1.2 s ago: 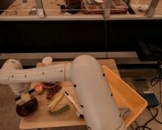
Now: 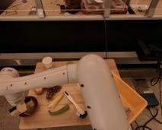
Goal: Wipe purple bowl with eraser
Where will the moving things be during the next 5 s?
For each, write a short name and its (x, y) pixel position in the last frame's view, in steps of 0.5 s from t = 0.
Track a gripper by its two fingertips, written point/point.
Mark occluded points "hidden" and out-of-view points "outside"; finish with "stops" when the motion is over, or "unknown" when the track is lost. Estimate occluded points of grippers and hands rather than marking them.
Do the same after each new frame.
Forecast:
black and tan eraser: (22, 107) (26, 104) (30, 101) (28, 99) (23, 100) (18, 107) (23, 111) (28, 107) (31, 103) (31, 98) (30, 95)
dark purple bowl: (27, 106) (27, 106) (27, 106) (27, 106) (27, 106) (27, 106) (27, 106) (29, 103) (29, 101) stops
robot's right gripper: (21, 106)/(20, 105) (29, 107)/(28, 106) (32, 101)/(32, 100) (28, 97)/(28, 96) (22, 98)/(22, 97) (17, 107)/(17, 106) (22, 110)/(21, 109) (30, 110)/(29, 109) (31, 102)/(31, 101) (31, 96)/(31, 96) (30, 93)/(29, 92)

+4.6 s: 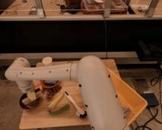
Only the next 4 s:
black and tan eraser: (31, 97) (29, 94) (26, 96) (24, 99) (26, 101) (30, 101) (33, 97) (33, 92) (27, 93)
dark purple bowl: (30, 100) (30, 100) (30, 100) (30, 100) (30, 100) (31, 99) (32, 98) stops
robot's right gripper: (31, 95)/(31, 95) (29, 93)/(29, 92) (25, 94)/(25, 93) (23, 99)/(22, 98) (26, 102)/(26, 101) (30, 101)/(30, 100) (33, 95)/(32, 95) (34, 91)/(33, 90) (26, 91)/(25, 90)

